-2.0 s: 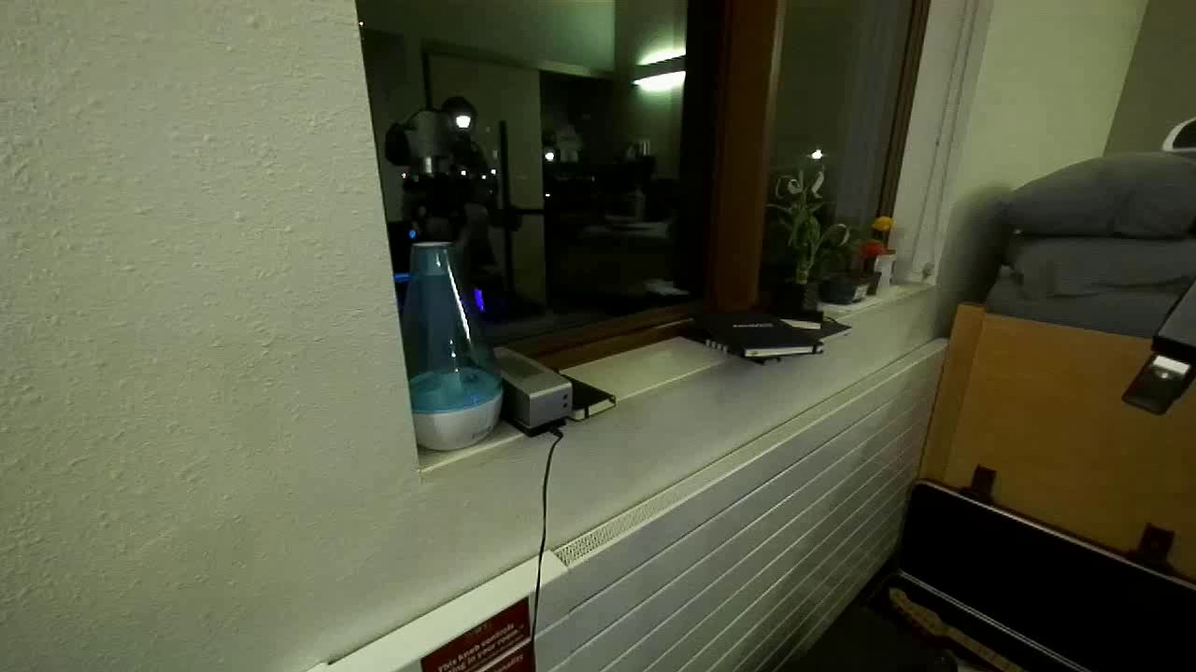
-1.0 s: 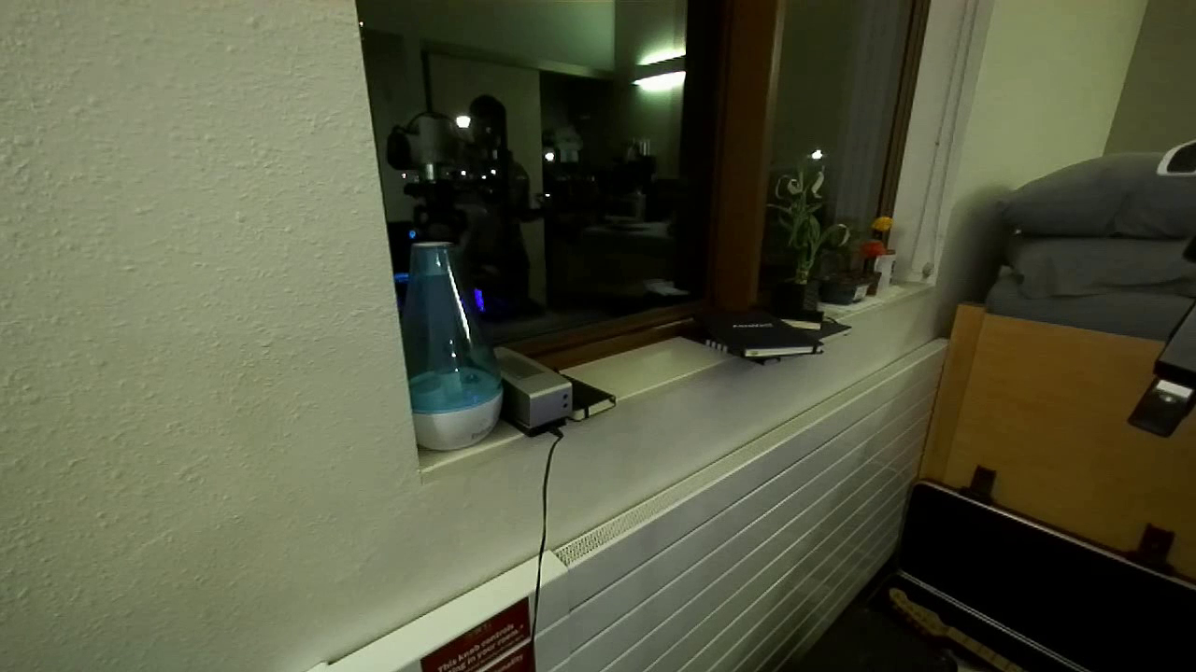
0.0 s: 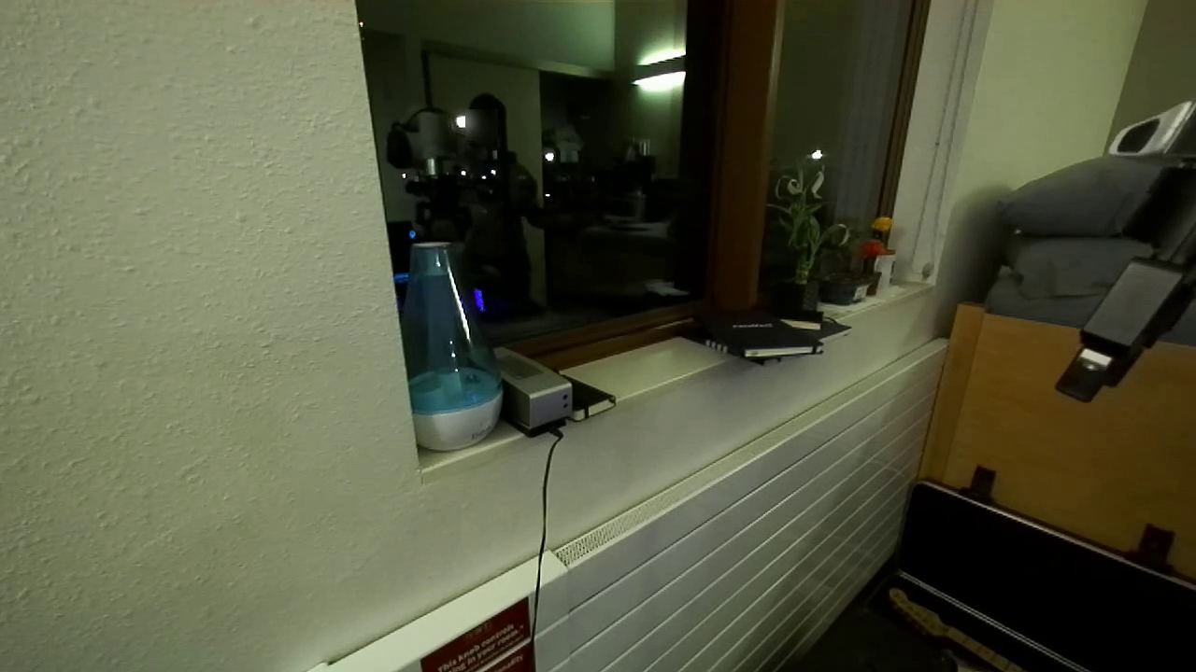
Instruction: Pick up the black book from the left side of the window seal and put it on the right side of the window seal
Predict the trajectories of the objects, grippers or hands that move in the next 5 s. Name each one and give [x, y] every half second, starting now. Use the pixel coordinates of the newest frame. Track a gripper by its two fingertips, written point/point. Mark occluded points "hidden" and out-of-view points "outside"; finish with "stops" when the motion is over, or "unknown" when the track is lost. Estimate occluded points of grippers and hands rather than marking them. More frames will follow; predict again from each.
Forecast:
gripper: [1100, 382]/[1072, 395] [944, 364]/[912, 382] [809, 347]/[776, 372] [737, 355]/[702, 382] [696, 353]/[652, 373] [646, 369]/[596, 384] [636, 378]/[585, 394] [645, 383]/[594, 399] [636, 381]/[585, 398] [632, 388]/[581, 405] [626, 382]/[577, 402]

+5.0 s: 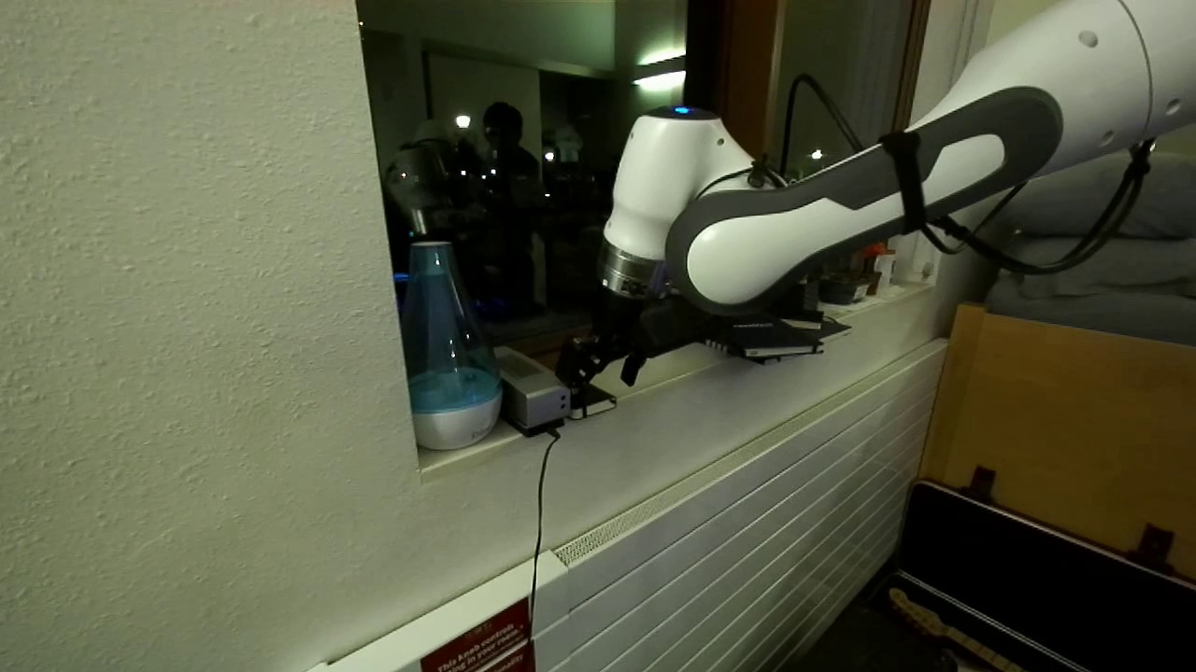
gripper: [626, 382]/[577, 402] [625, 381]/[575, 401] [623, 378]/[573, 397] [636, 381]/[582, 394] [665, 371]/[612, 388] [648, 372]/[593, 385] [631, 364]/[573, 373] [628, 373]/[572, 381] [636, 383]/[582, 395] [641, 393]/[593, 413] [628, 377]/[584, 401]

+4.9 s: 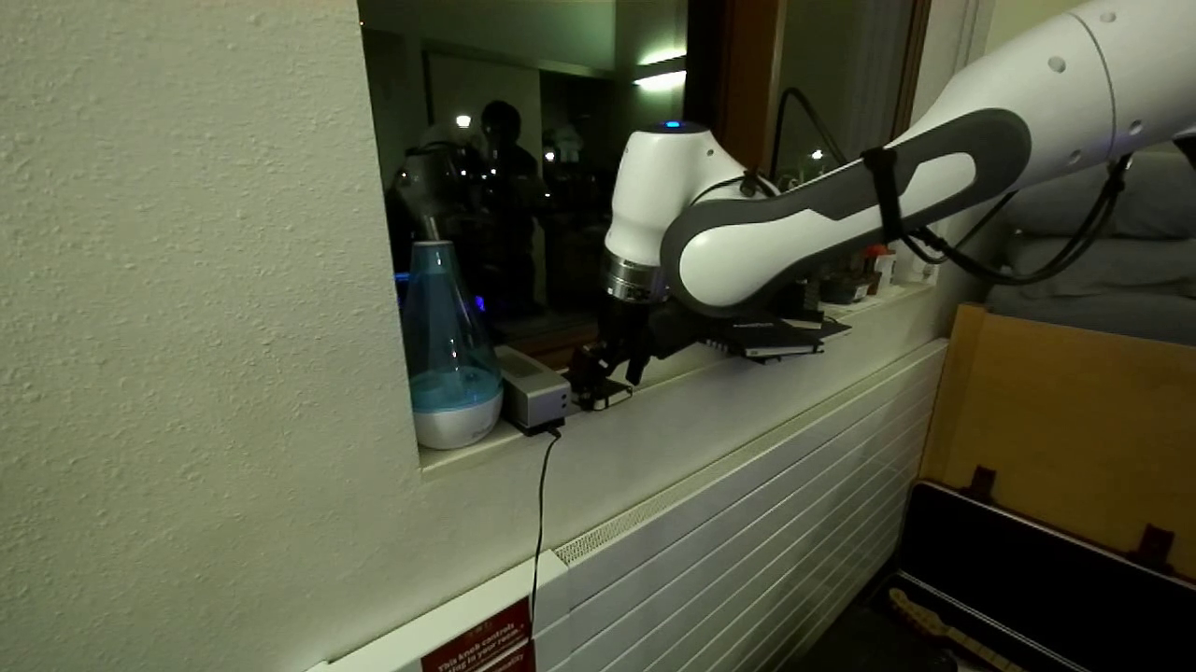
small black notebook: [594, 388] [594, 388] [594, 388] [594, 388] [594, 388] [593, 385] [607, 368] [662, 320] [731, 289] [793, 284] [802, 286]
gripper: [632, 382]/[588, 405] [625, 373]/[582, 398] [623, 373]/[580, 397] [621, 374]/[578, 398] [620, 379]/[578, 403] [609, 383]/[576, 401] [614, 360]/[578, 374] [668, 306]/[631, 315] [754, 289]/[716, 295] [818, 284]/[779, 289] [824, 286]/[786, 290]

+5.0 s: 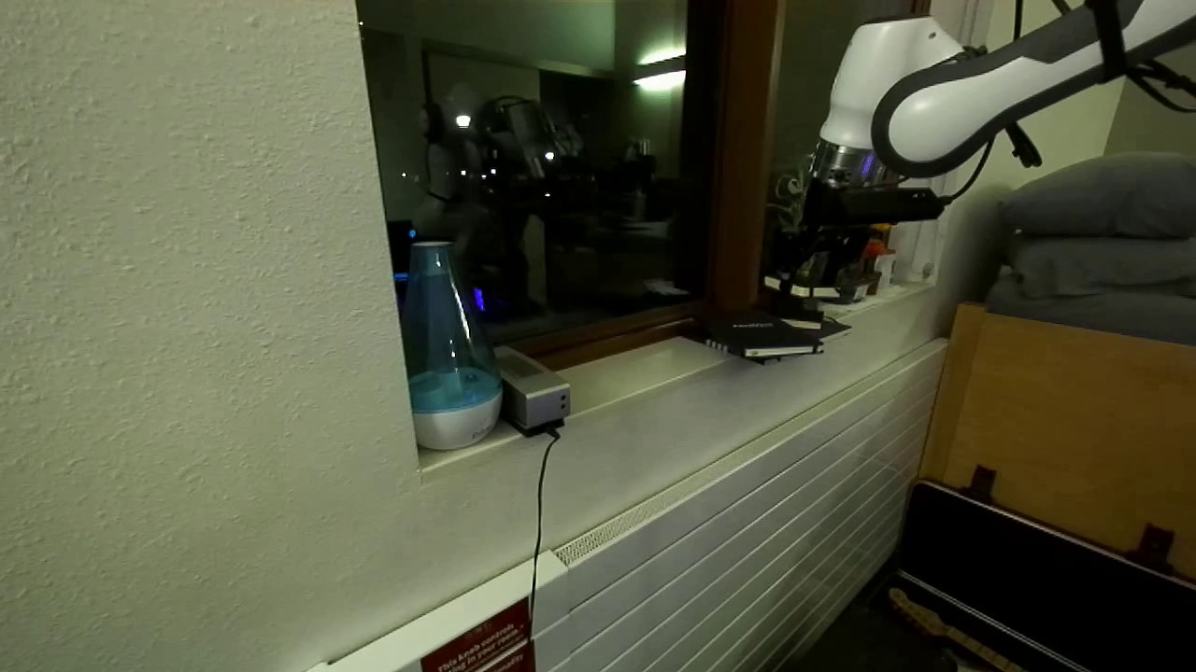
small black notebook: [802, 286] [786, 282] [772, 292] [759, 304] [746, 316] stops
gripper: [824, 286]/[786, 290] [811, 287]/[774, 291] [783, 275]/[747, 278] [770, 280]/[735, 283] [769, 283]/[732, 287] [767, 272]/[720, 276] [736, 268]/[687, 266] [759, 292]/[707, 288] [851, 346]/[800, 354] [928, 407]/[883, 431] [932, 408]/[887, 432]

